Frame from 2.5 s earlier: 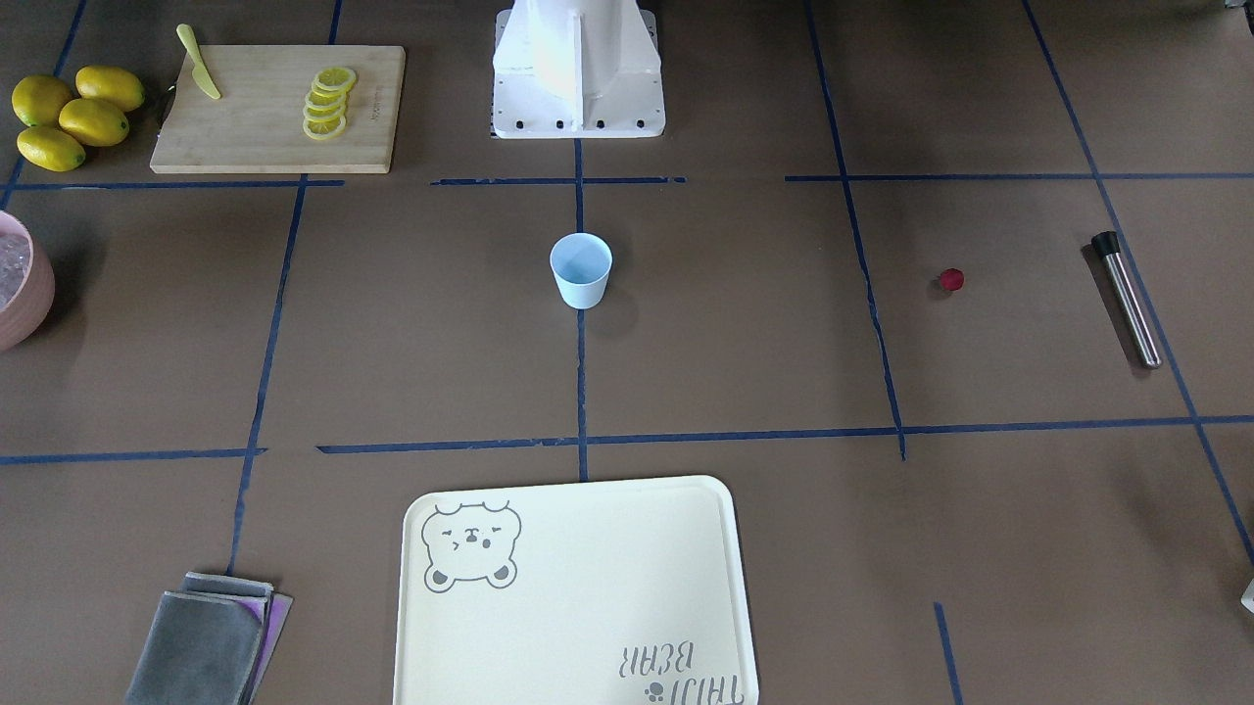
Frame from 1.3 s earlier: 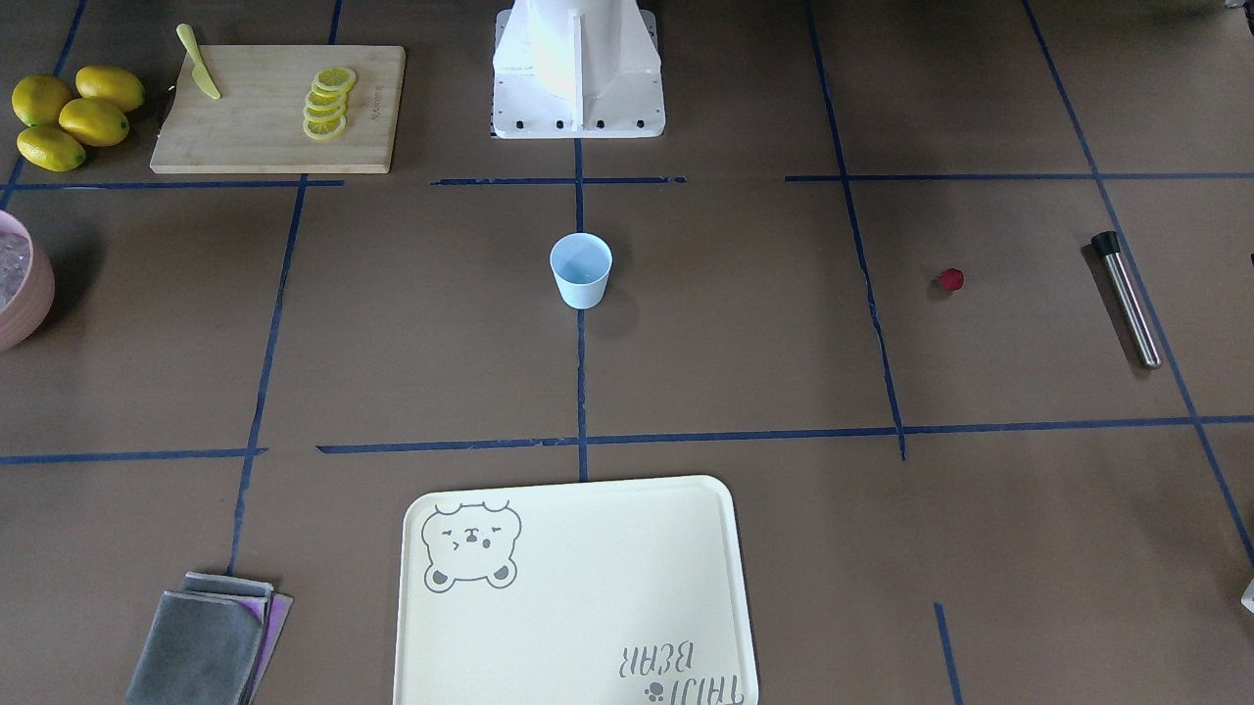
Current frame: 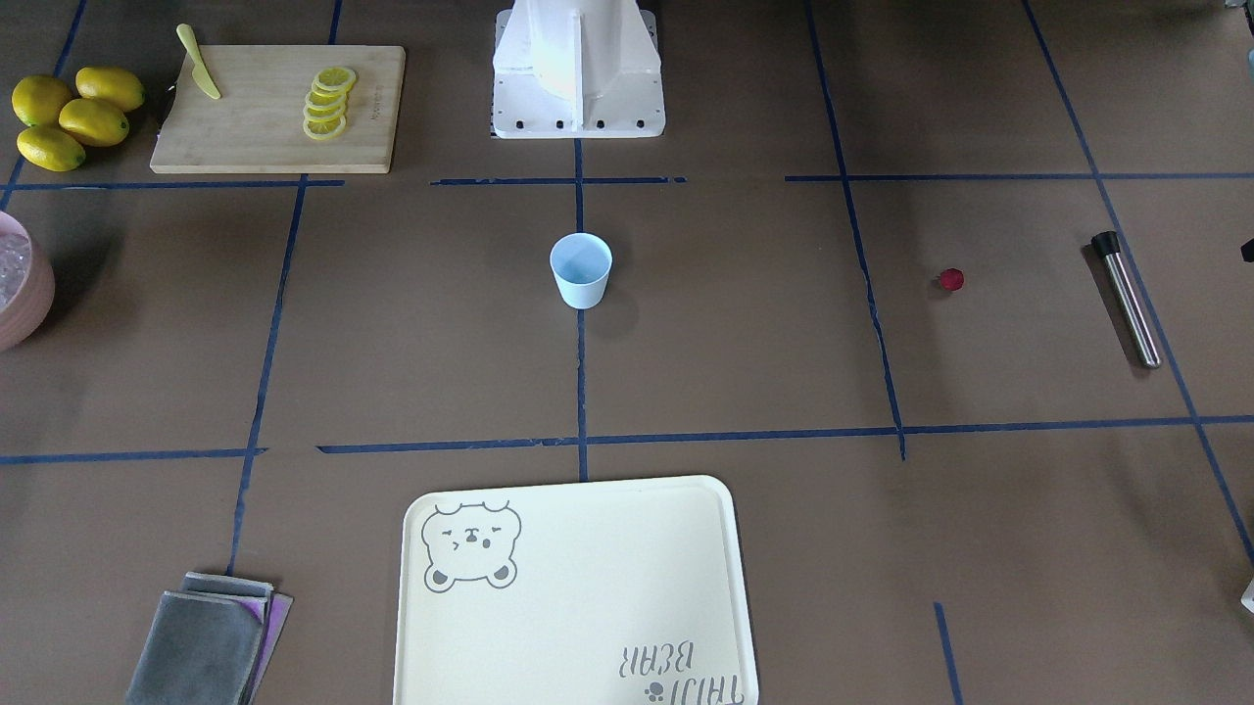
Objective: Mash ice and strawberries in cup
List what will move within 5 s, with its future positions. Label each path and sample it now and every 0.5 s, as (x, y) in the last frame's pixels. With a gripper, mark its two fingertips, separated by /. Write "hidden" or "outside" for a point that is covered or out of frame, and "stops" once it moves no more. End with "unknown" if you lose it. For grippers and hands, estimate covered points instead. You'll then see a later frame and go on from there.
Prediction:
clear ice cube: hidden hidden hidden hidden hidden hidden hidden (75, 255) (247, 258) (361, 264) (476, 270)
robot's right gripper: outside (11, 279)/outside (14, 270)/outside (21, 273)/outside (10, 279)/outside outside (5, 271)/outside (60, 278)/(47, 270) (280, 271)/(267, 264) (512, 249)/(496, 243) (588, 270)/(572, 263)

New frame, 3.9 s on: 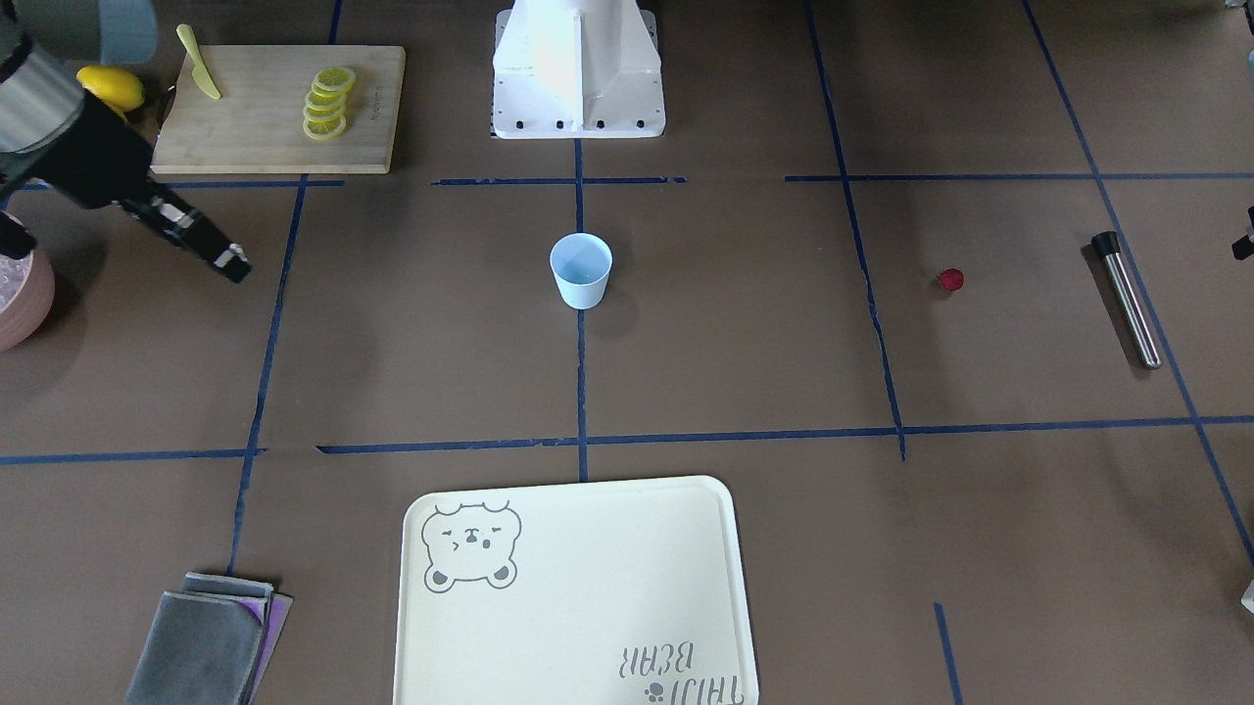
clear ice cube: (229, 257) (344, 263) (458, 269) (573, 276) stops
robot's right gripper: (238, 277)/(226, 270) (486, 249)/(470, 242) (583, 267)/(567, 260) (595, 271)/(580, 264) (593, 268)/(570, 258) (604, 264)/(547, 240) (451, 258)/(395, 232) (212, 250)/(147, 232) (19, 234)/outside outside outside

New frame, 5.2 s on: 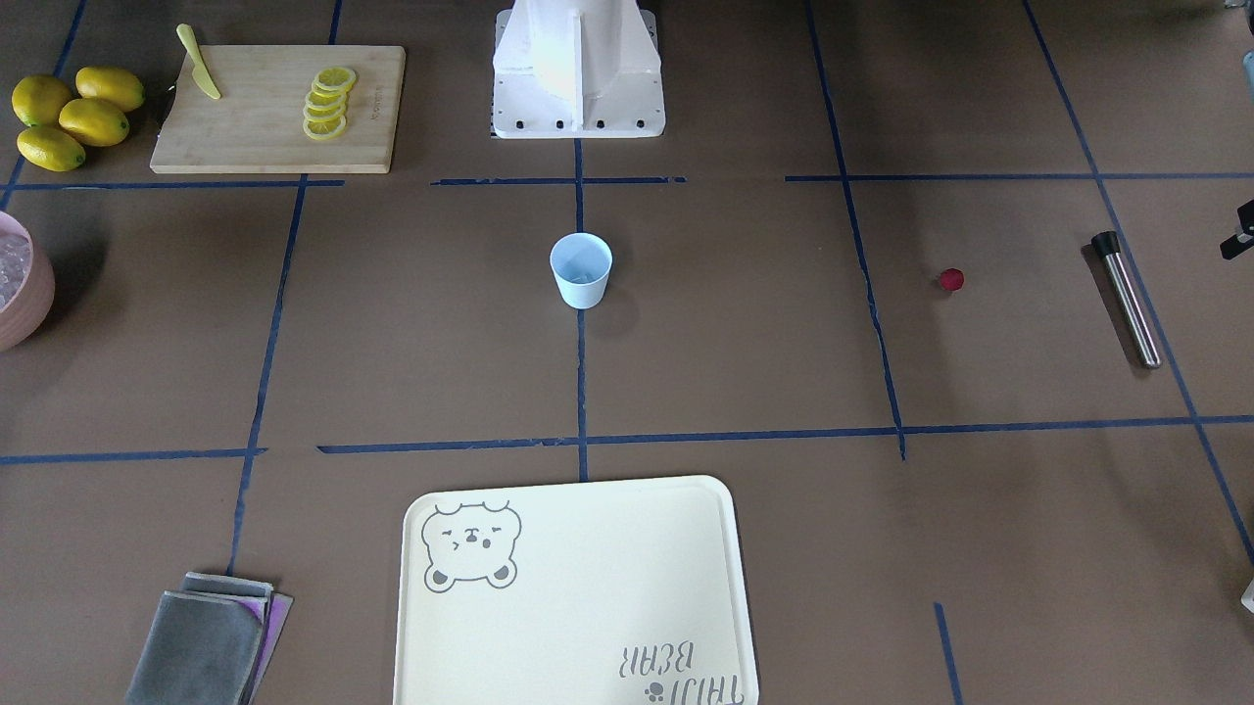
clear ice cube: hidden hidden hidden hidden hidden hidden (65, 243) (175, 244) (375, 246) (568, 249) (573, 262)
robot's right gripper: outside outside outside outside outside outside (11, 261)/outside (234, 240)/(218, 240) (484, 237)/(470, 234) (582, 251)/(567, 247) (589, 248)/(576, 244)

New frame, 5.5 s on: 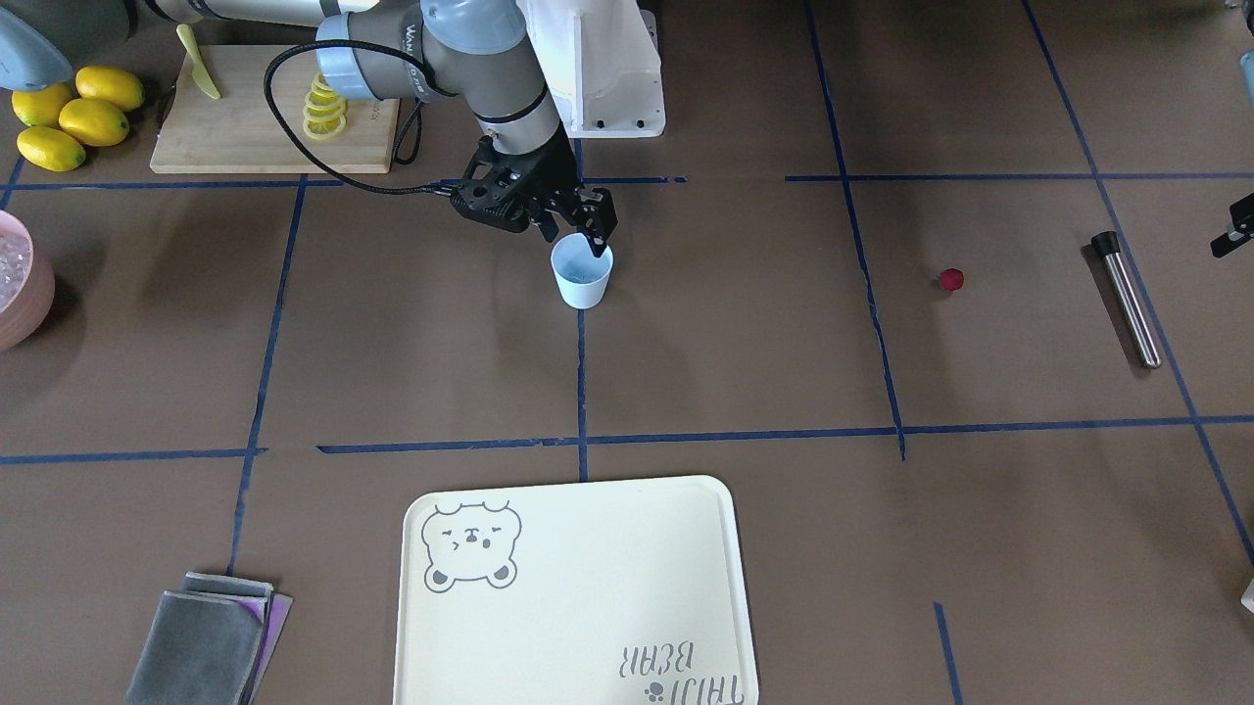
robot's right gripper: (599, 253)/(557, 240) (506, 264)/(461, 244) (253, 298)/(215, 266) (36, 285)/outside outside outside outside outside outside outside outside

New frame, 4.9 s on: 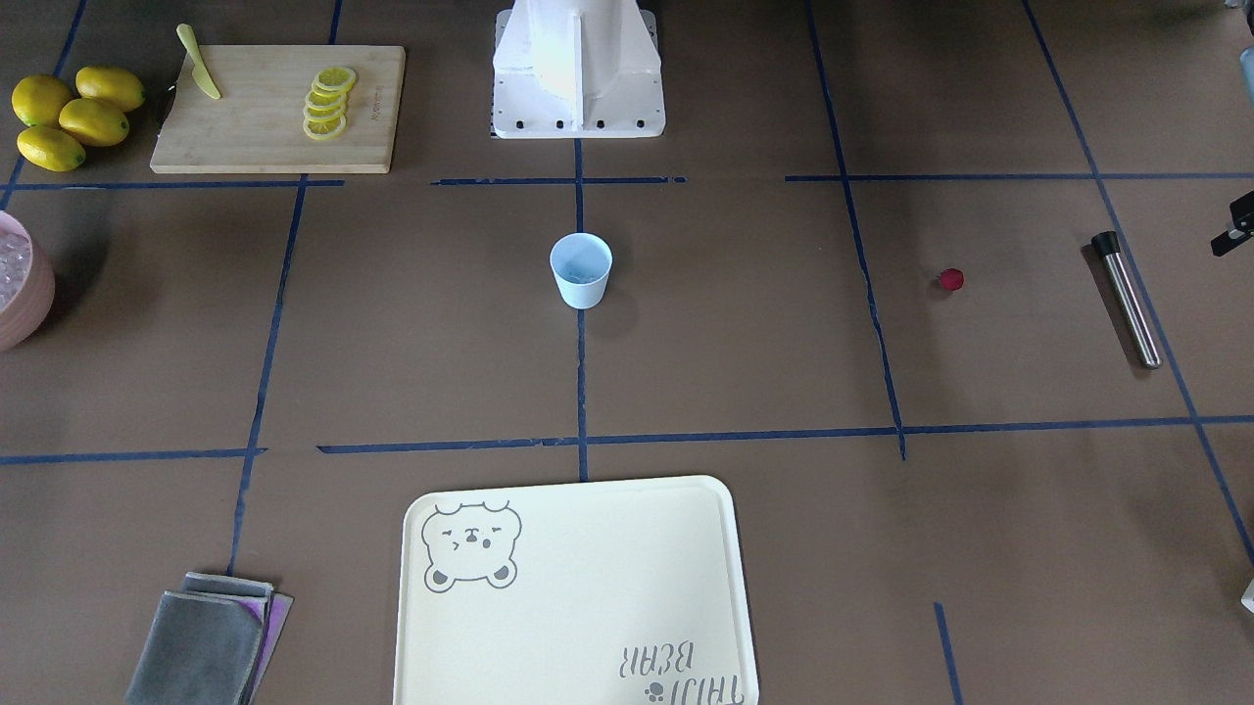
clear ice cube: hidden hidden (340, 254) (458, 245) (569, 238) (575, 252) (581, 266) stops
robot's left gripper: outside/(1216, 252) outside/(1216, 252) outside/(1216, 253) outside/(1216, 253) outside/(1216, 254) outside/(1216, 255) outside/(1191, 256) (1133, 262)/(1068, 246) (1029, 258)/(965, 256) (989, 264)/(927, 263) (985, 277)/(924, 277)
robot's right gripper: outside (84, 268)/(72, 262) (416, 256)/(403, 252) (570, 237)/(556, 234) (583, 238)/(569, 235) (590, 252)/(566, 246) (554, 264)/(494, 244) (317, 290)/(252, 270) (180, 300)/(111, 284) (170, 306)/(101, 289) (170, 310)/(101, 292)

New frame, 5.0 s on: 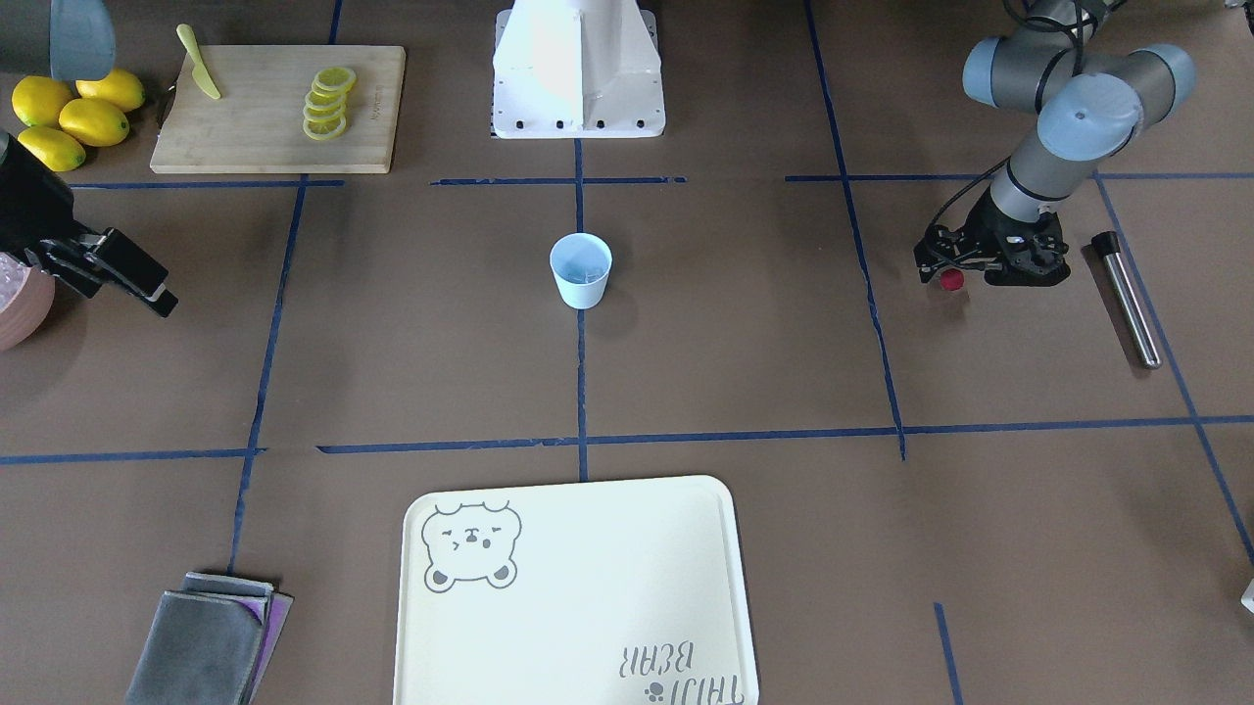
red strawberry: (950, 280) (950, 280) (896, 271) (805, 256) (714, 240) (647, 234) (603, 235) (582, 243) (578, 257) (574, 271) (572, 278)
robot's left gripper: (985, 279)/(923, 278) (982, 285)/(923, 284) (971, 286)/(927, 285) (924, 272)/(903, 270) (755, 259)/(734, 255) (613, 233)/(592, 230) (586, 237)/(565, 234) (584, 253)/(562, 248) (603, 258)/(556, 248) (711, 286)/(658, 275) (942, 311)/(887, 300)

